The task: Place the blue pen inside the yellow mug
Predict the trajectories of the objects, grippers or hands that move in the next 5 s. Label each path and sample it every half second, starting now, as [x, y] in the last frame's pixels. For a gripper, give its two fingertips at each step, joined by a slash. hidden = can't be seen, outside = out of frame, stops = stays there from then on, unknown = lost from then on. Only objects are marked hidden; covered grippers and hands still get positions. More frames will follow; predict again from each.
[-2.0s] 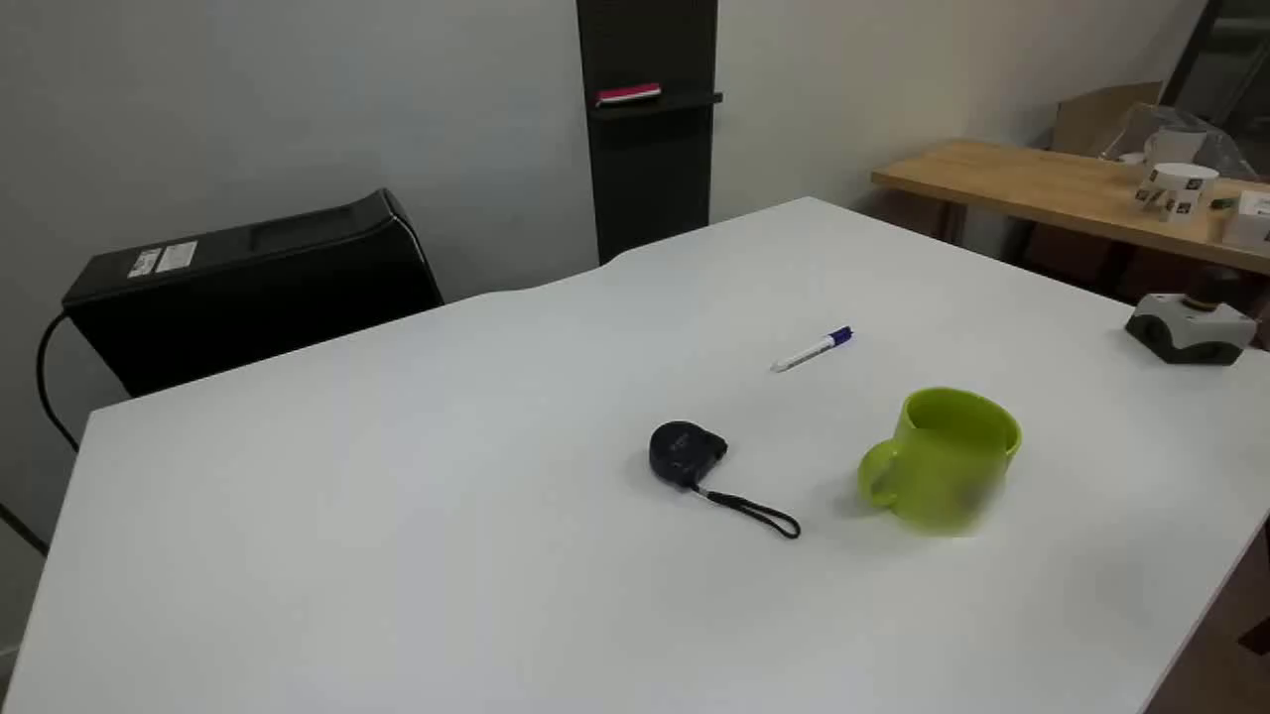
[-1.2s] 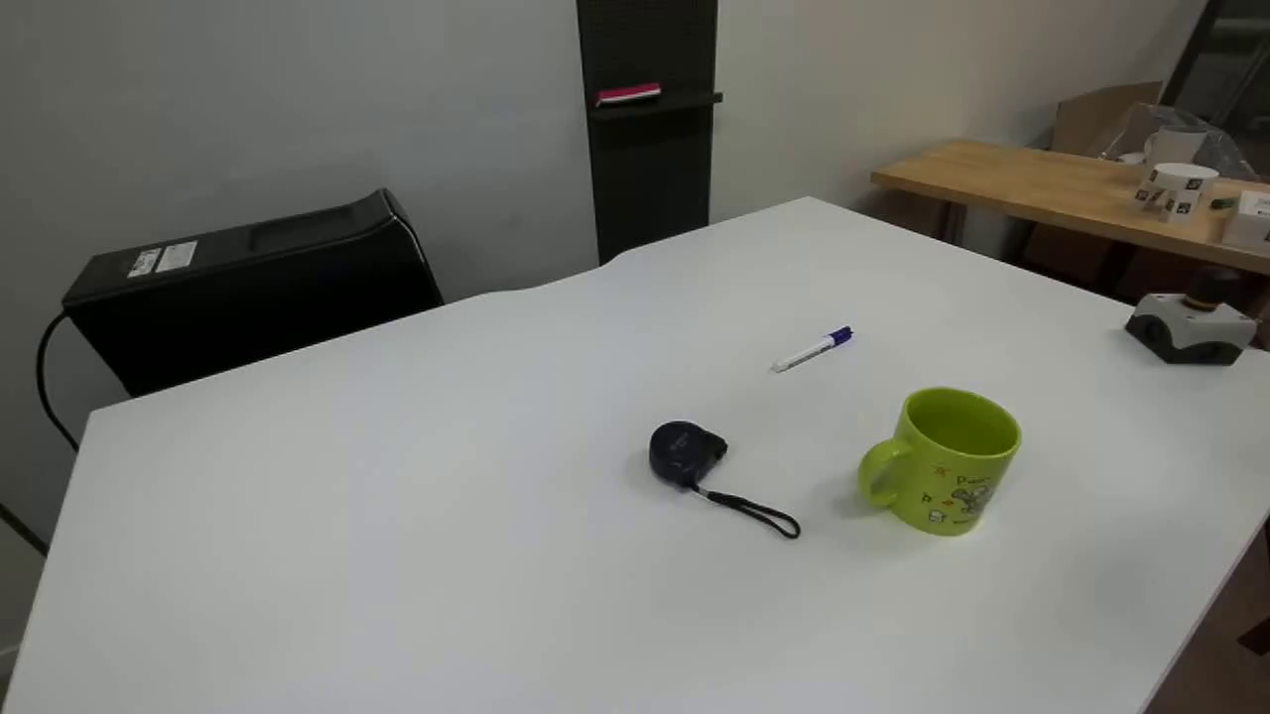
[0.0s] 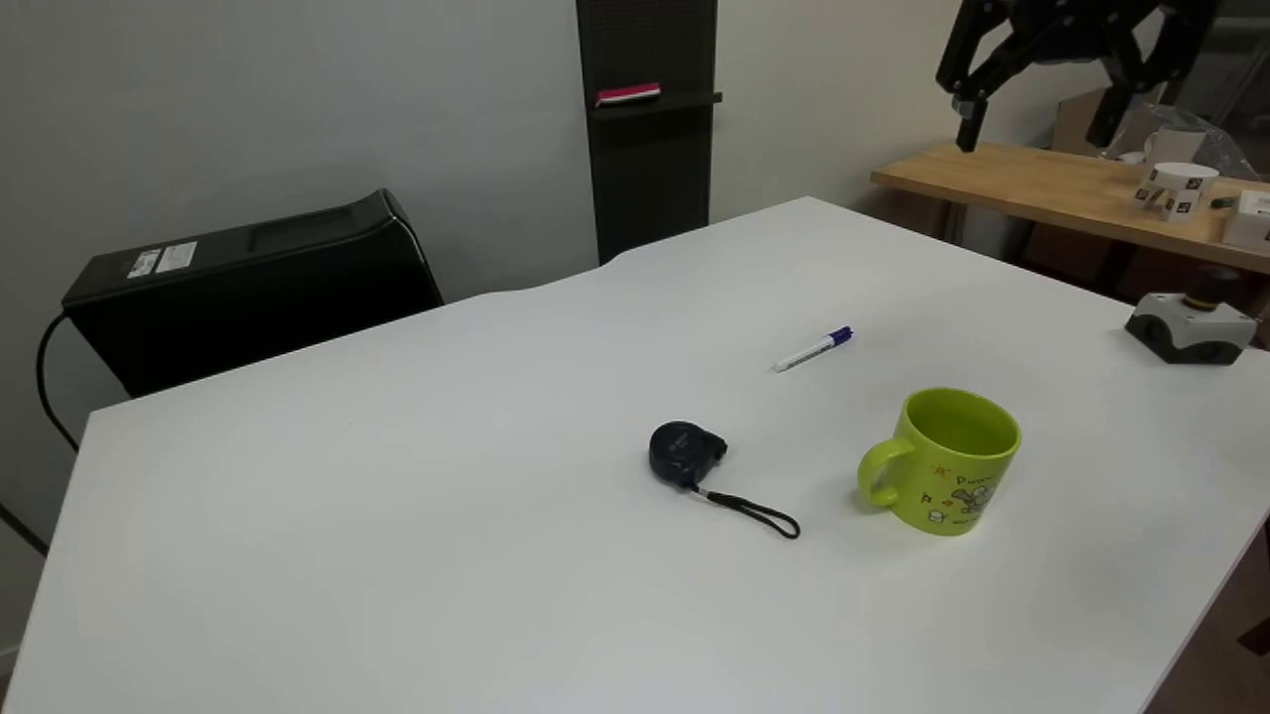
gripper: [1090, 141]/[969, 146] [1105, 141]/[985, 129] [1101, 151]/[984, 135] [1101, 150]/[984, 135] [1084, 170]/[974, 152] [1026, 168]/[936, 150] [960, 206]/[885, 187] [903, 252]/[838, 231] [882, 274]/[822, 251] [868, 291]/[807, 269] [865, 301]/[804, 280]

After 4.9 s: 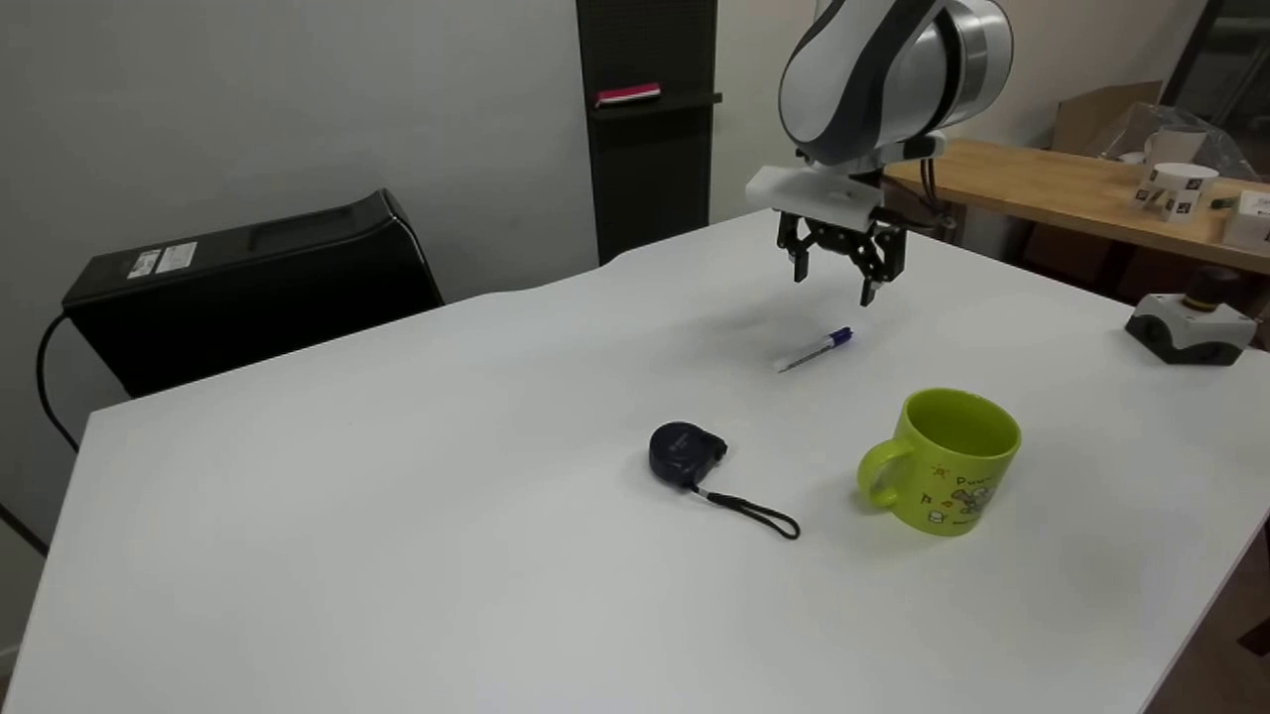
white pen with blue cap: [812, 349] [812, 349] [812, 349] [812, 349] [812, 349] [810, 349] [796, 343] [797, 331] [801, 309] [804, 280] [807, 250]
gripper: [865, 302]/[803, 280] [865, 302]/[804, 281] [872, 323]/[810, 303] [862, 353]/[802, 330] [845, 360]/[787, 336] [823, 358]/[778, 337] [800, 352]/[785, 344] [807, 348]/[792, 342] [802, 319]/[787, 313] [812, 297]/[796, 292] [822, 261]/[806, 257]

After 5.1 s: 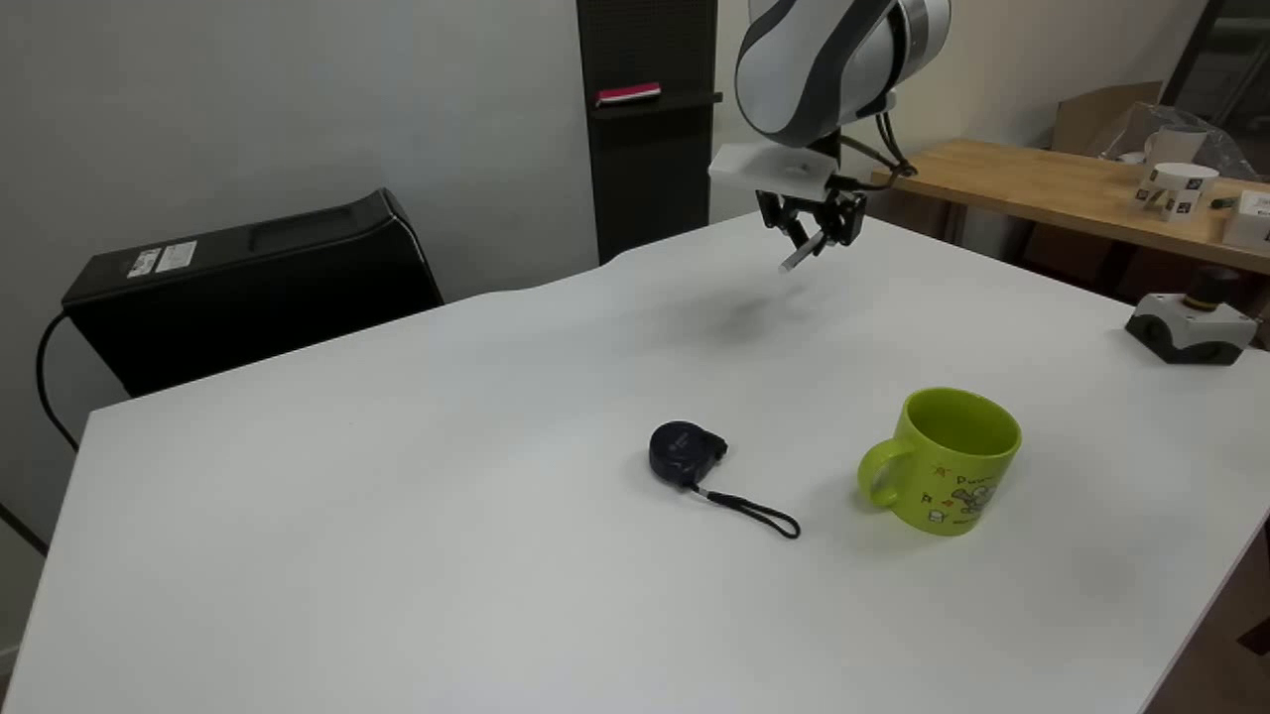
white pen with blue cap: [808, 246] [820, 253] [831, 259] [853, 269] [894, 287] [935, 304] [968, 319] [1013, 332] hidden [986, 365] [974, 344]
gripper: [819, 257]/[803, 253] [791, 240]/[774, 237] [807, 263]/[787, 261] [873, 274]/[850, 272] [931, 290]/[904, 287] [949, 303]/[921, 299] [972, 313]/[943, 310] [1014, 322]/[983, 320] [1026, 346]/[993, 344] [1001, 345]/[969, 342] [983, 317]/[951, 313]

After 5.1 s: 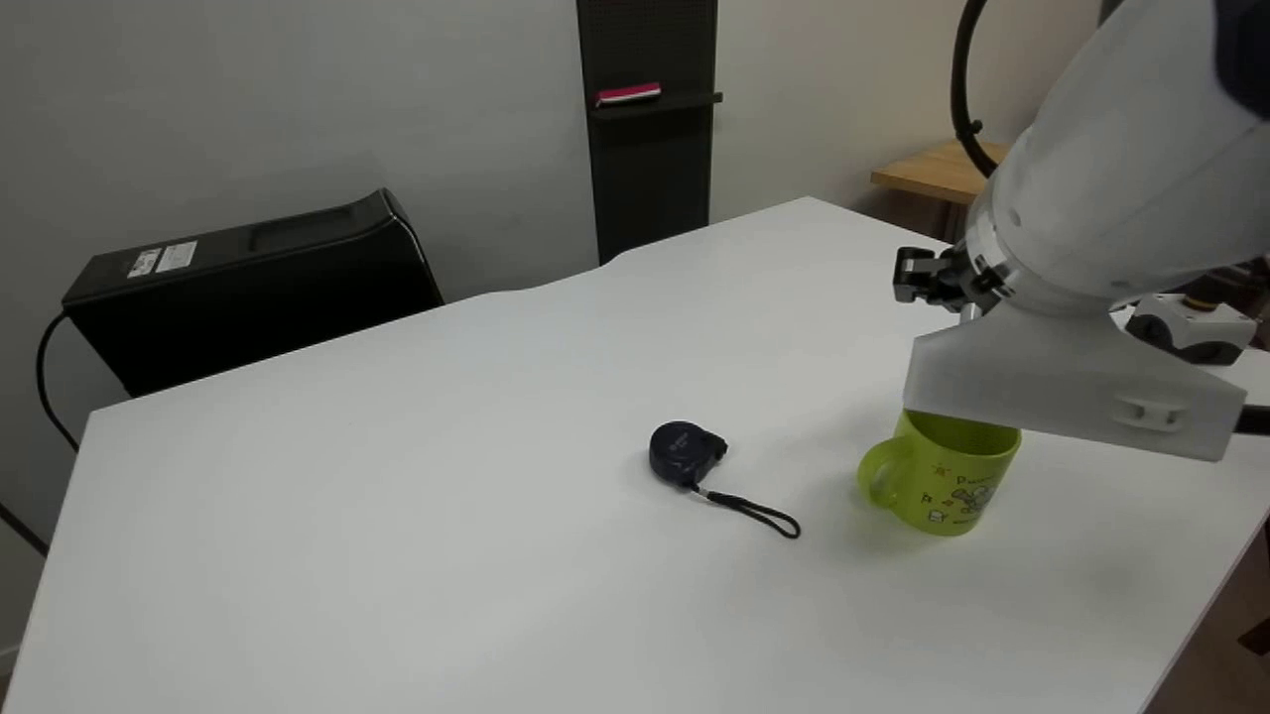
white pen with blue cap: [968, 333] [958, 335] hidden hidden hidden hidden hidden hidden hidden [897, 391] [897, 391]
yellow-green mug: [943, 460] [943, 460] [943, 460] [943, 460] [941, 458] [938, 454] [927, 441] [909, 422] stops
gripper: [977, 309]/[947, 305] [967, 311]/[936, 307] [968, 319]/[938, 316] [964, 348]/[934, 345] [955, 375]/[925, 373] [949, 389]/[920, 387] [980, 390]/[898, 383] [971, 374]/[863, 356] [920, 324]/[820, 305] [895, 319]/[799, 316] [877, 278]/[788, 286]

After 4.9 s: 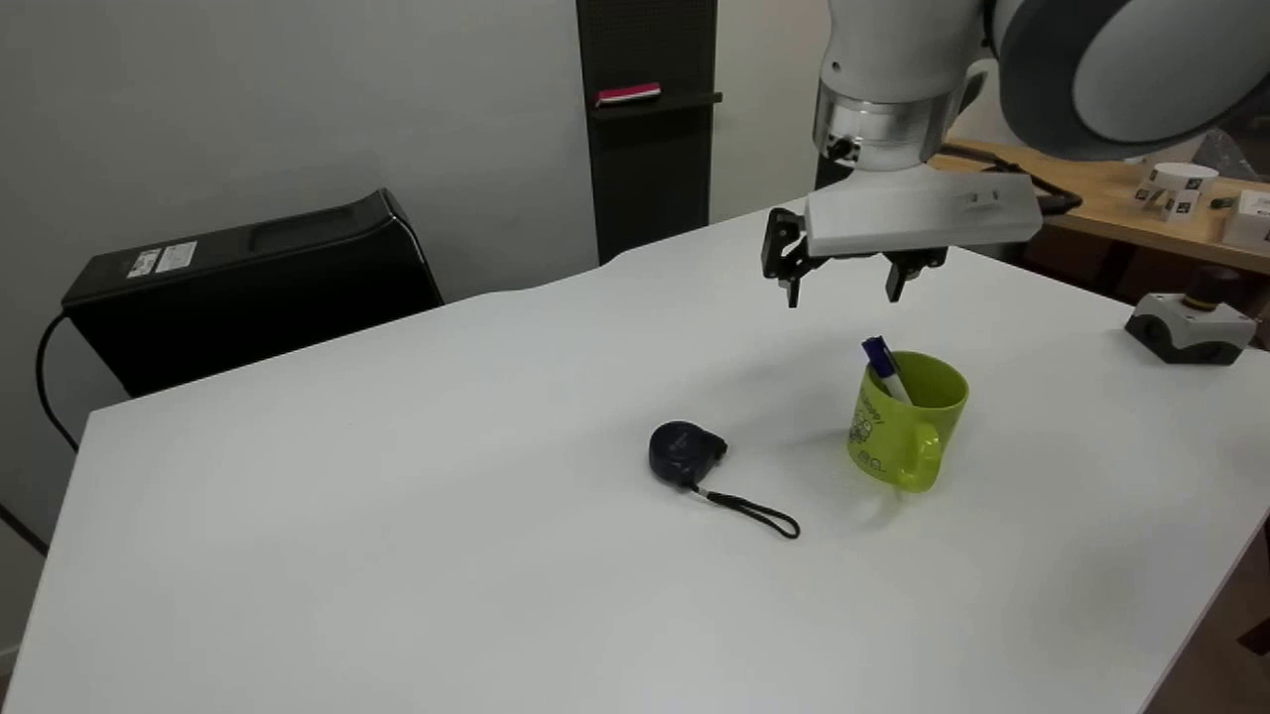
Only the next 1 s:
gripper: [884, 294]/[793, 300] [858, 262]/[774, 276] [867, 256]/[790, 276]

